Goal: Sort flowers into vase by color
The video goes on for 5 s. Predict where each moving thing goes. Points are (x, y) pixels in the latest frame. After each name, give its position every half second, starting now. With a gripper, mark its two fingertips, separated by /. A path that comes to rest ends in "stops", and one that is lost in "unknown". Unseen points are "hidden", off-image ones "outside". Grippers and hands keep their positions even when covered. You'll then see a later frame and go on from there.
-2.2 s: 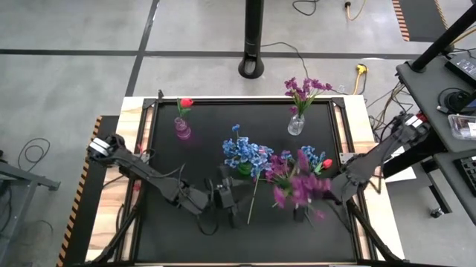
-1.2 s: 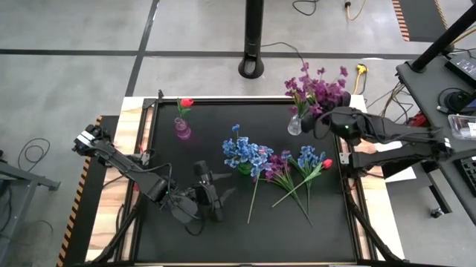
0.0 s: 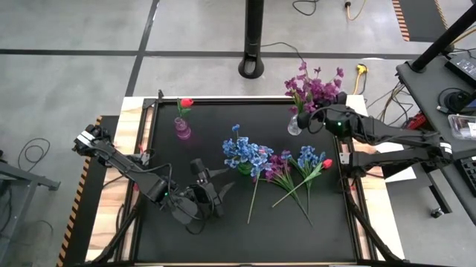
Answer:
purple flower sprig: (318, 96) (315, 99) (312, 101) (309, 103) (308, 104) (304, 105) (298, 106) (293, 111) stops
right gripper: (311, 106)/(313, 104) (308, 109)/(311, 106) (306, 111)/(309, 108) (305, 112)/(307, 109) (304, 112)/(307, 110) (302, 113)/(304, 111) (297, 114)/(300, 112) (293, 116)/(306, 107) stops

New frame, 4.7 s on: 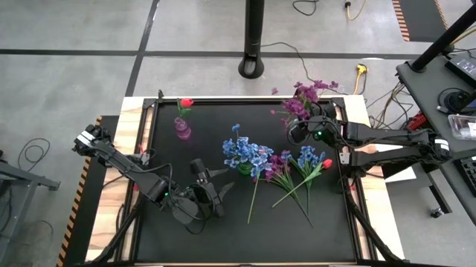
purple flower sprig: (285, 181) (285, 181) (285, 181) (285, 181) (285, 181) (285, 181) (285, 181) (289, 188) (288, 194) stops
red tulip: (257, 182) (257, 182) (257, 182) (257, 182) (257, 182) (257, 182) (258, 182) (266, 181) (262, 182) (270, 180) (273, 198)
red tulip: (306, 179) (306, 179) (306, 179) (306, 179) (306, 179) (306, 179) (306, 179) (309, 184) (315, 189) stops
left gripper: (228, 169)/(233, 183) (228, 169)/(233, 183) (228, 169)/(233, 183) (229, 173)/(235, 186) (228, 191)/(232, 204) (238, 200)/(245, 210) (251, 202)/(257, 205) (252, 197)/(254, 200) (244, 194)/(246, 197) (249, 192)/(251, 195) (245, 208)/(247, 211)
right gripper: (295, 116)/(309, 106) (296, 115)/(308, 106) (296, 116)/(309, 106) (299, 120)/(313, 108) (303, 132)/(315, 120) (302, 146)/(311, 134) (301, 151)/(309, 138) (301, 154)/(308, 142) (300, 158)/(306, 144) stops

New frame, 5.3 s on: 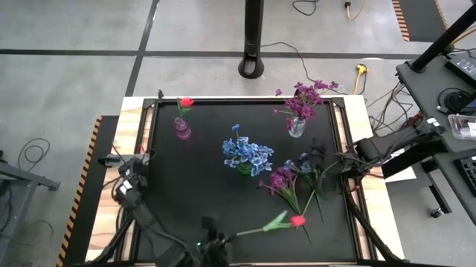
red tulip: (269, 227) (287, 257) (288, 266) (285, 249) (283, 222) (283, 220) (279, 215) (276, 213) stops
left gripper: (235, 233)/(237, 236) (253, 252)/(253, 255) (263, 256)/(262, 259) (259, 241)/(258, 244) (248, 218)/(248, 221) (248, 217)/(248, 220) (245, 211)/(245, 219) (252, 205)/(254, 221) (260, 201)/(267, 219) (265, 206)/(270, 215) (268, 210)/(269, 213)
right gripper: (299, 167)/(302, 152) (304, 187)/(304, 172) (301, 194)/(300, 179) (293, 201)/(291, 185) (283, 208)/(281, 191) (277, 220)/(274, 204) (275, 218)/(273, 210) (271, 214)/(271, 211) (269, 213)/(269, 210) (269, 213)/(269, 209) (270, 218)/(270, 206)

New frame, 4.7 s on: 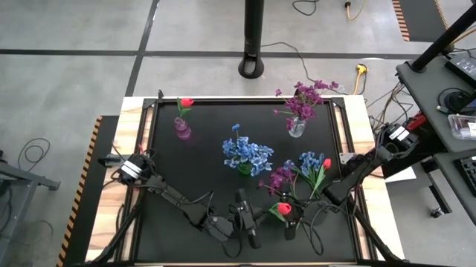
red tulip: (274, 211) (273, 211) (236, 190) (200, 145) (180, 124) (175, 119) (173, 116) (168, 110) (169, 109) (169, 108) (172, 113)
left gripper: (268, 210)/(269, 213) (268, 210)/(269, 213) (229, 189)/(231, 192) (196, 148)/(198, 151) (180, 126)/(182, 128) (175, 119)/(177, 121) (172, 115)/(174, 117) (167, 109)/(170, 111) (167, 106)/(170, 109) (167, 104)/(171, 107) (163, 102)/(174, 109)
right gripper: (269, 214)/(269, 209) (271, 220)/(270, 204) (275, 213)/(273, 197) (274, 206)/(275, 189) (267, 190)/(271, 174) (264, 183)/(269, 168) (262, 179)/(269, 164) (261, 174)/(269, 159) stops

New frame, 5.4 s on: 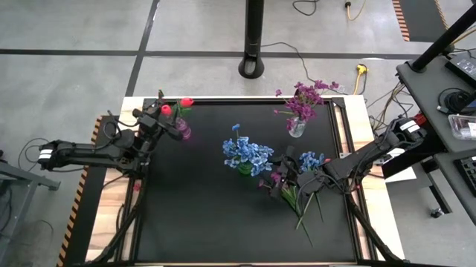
left gripper: (161, 100)/(177, 111) (158, 100)/(175, 111) (156, 104)/(173, 115) (155, 115)/(171, 126) (154, 127)/(169, 137) (155, 162)/(165, 174) (168, 197)/(176, 210) (174, 203)/(181, 217) stops
right gripper: (261, 174)/(269, 159) (262, 176)/(269, 161) (264, 179)/(270, 164) (269, 185)/(272, 170) (274, 192)/(274, 176) (285, 208)/(282, 193) (290, 209)/(286, 194) (291, 209)/(292, 195) (290, 207)/(294, 197) (289, 204)/(295, 200) (290, 204)/(293, 201)

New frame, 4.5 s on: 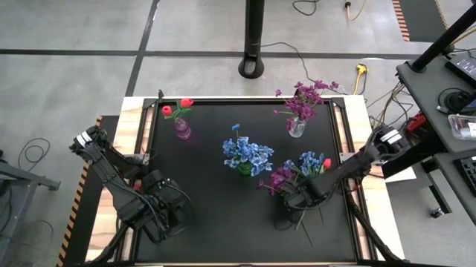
purple flower sprig: (287, 194) (283, 196) (282, 195) (287, 182) (300, 154) (311, 124) (313, 109) (313, 102) stops
red tulip: (315, 189) (315, 189) (318, 191) (323, 194) stops
left gripper: (176, 202)/(183, 216) (176, 201)/(183, 215) (176, 201)/(184, 215) (179, 201)/(186, 215) (182, 198)/(189, 212) (184, 193)/(192, 208) (185, 177)/(196, 194) (186, 170)/(198, 188) stops
right gripper: (289, 204)/(295, 200) (290, 204)/(293, 201) (292, 201)/(293, 199) (295, 187)/(297, 184) (303, 161)/(305, 158) (309, 133)/(311, 131) (305, 119)/(308, 117) (306, 113)/(308, 110) (308, 114)/(313, 109) (306, 117)/(321, 105) (306, 117)/(321, 105)

